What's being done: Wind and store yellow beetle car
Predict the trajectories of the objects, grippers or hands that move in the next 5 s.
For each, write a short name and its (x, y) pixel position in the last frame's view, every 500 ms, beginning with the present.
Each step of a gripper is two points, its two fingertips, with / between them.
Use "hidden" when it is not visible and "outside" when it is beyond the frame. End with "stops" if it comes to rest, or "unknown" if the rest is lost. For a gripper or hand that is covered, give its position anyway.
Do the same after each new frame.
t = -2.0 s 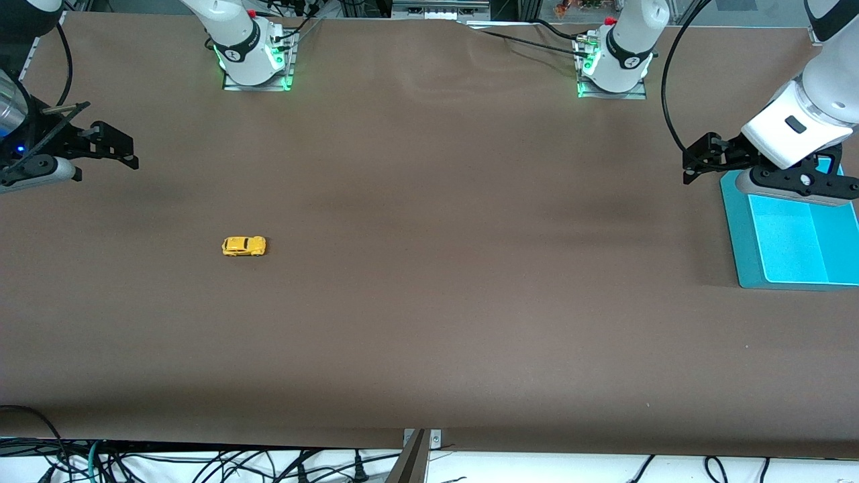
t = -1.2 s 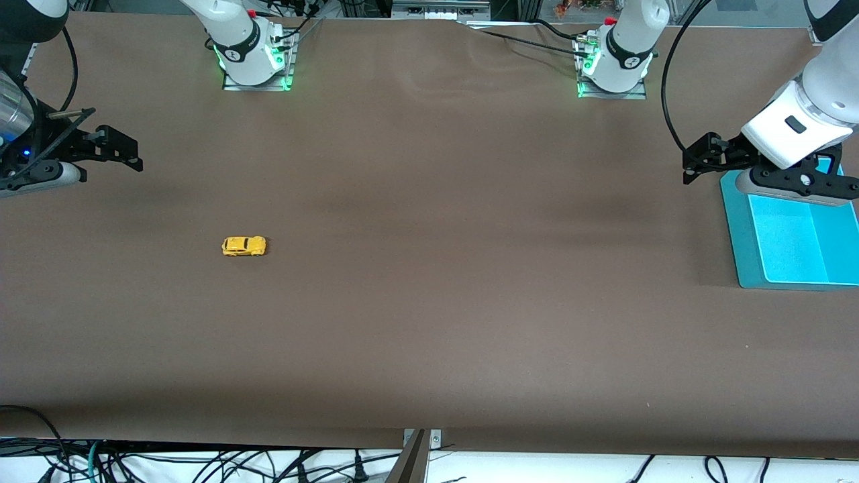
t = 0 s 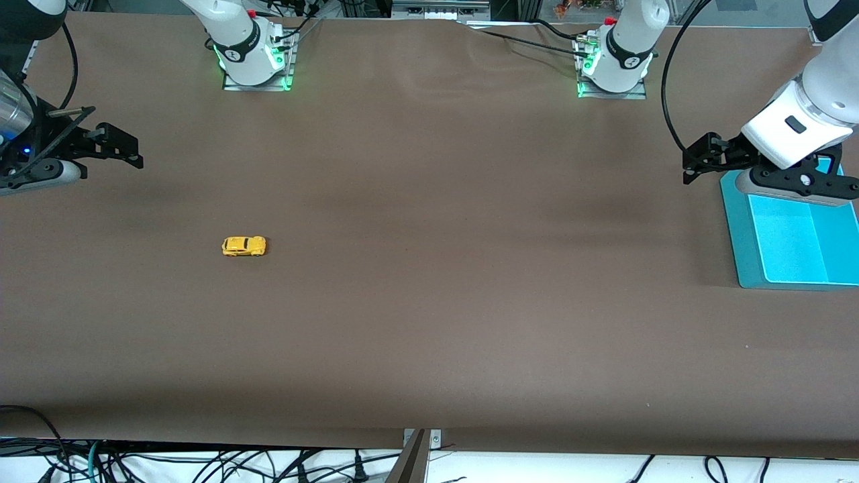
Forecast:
yellow beetle toy car: (244, 246) (244, 246) (244, 246) (244, 246) (244, 246) (244, 246) (244, 246) (244, 246) (244, 246) (261, 246) (280, 247)
robot's right gripper: (88, 173)/(139, 164) (90, 174)/(141, 165) (91, 174)/(141, 165) (97, 174)/(146, 165) (153, 201)/(193, 179) (201, 224)/(222, 190) (225, 246)/(233, 212) (234, 256)/(239, 224) (239, 253)/(241, 236) (255, 255)/(256, 240) (277, 255)/(277, 240)

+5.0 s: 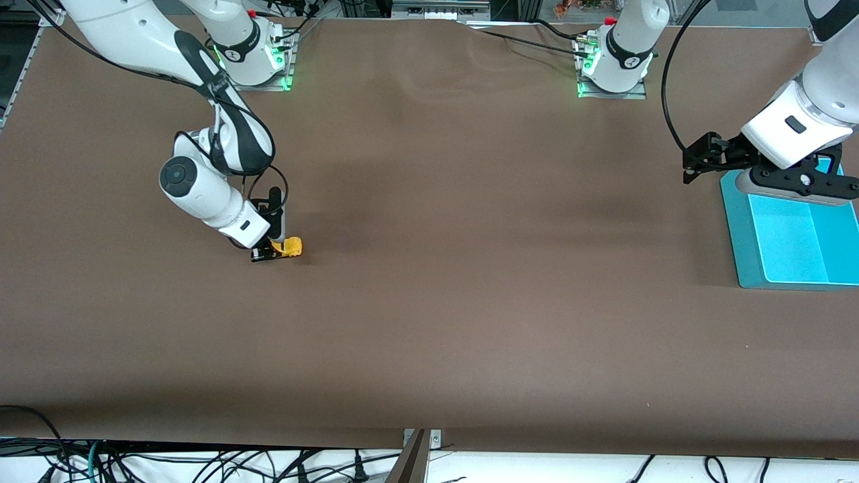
yellow beetle toy car: (281, 247) (277, 248) (249, 251) (201, 252) (190, 251) (260, 250) (425, 250) (613, 249) (705, 246) stops
robot's left gripper: (688, 178)/(744, 186) (688, 178)/(744, 186) (688, 178)/(744, 186) (688, 178)/(744, 186) (688, 178)/(744, 186) (688, 177)/(744, 185) (687, 176)/(743, 185) (674, 168)/(725, 176) (700, 198)/(742, 214) (706, 217)/(736, 245) (715, 232)/(734, 265)
robot's right gripper: (277, 255)/(277, 240) (273, 256)/(273, 241) (244, 259)/(244, 244) (190, 259)/(192, 245) (181, 258)/(183, 243) (180, 269)/(184, 235) (121, 264)/(139, 224) (100, 216)/(145, 188) (105, 188)/(155, 177) (104, 187)/(154, 178) (108, 172)/(156, 166)

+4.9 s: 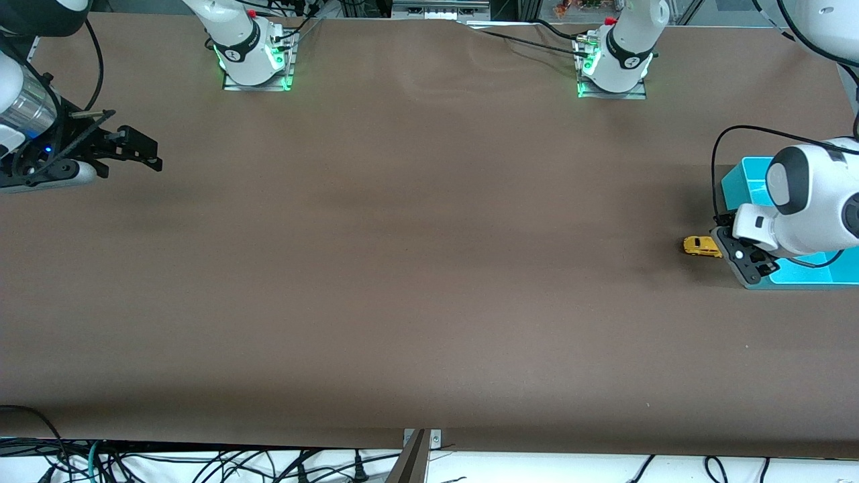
yellow beetle toy car: (705, 246) (705, 246) (705, 246) (714, 243) (747, 235) (768, 230) (771, 231) stops
robot's left gripper: (715, 231)/(737, 264) (722, 227)/(732, 261) (701, 227)/(708, 259) (703, 242)/(706, 259) (708, 231)/(712, 251) (795, 202)/(801, 222) (779, 220)/(784, 238) (811, 211)/(820, 248) (800, 196)/(823, 239) (703, 194)/(739, 233) (655, 183)/(703, 208)
robot's right gripper: (109, 173)/(157, 167) (77, 171)/(124, 168) (86, 166)/(133, 157) (79, 145)/(127, 134) (41, 159)/(95, 151) (39, 160)/(93, 154) (49, 161)/(103, 154) (58, 162)/(112, 154) (57, 167)/(110, 160) stops

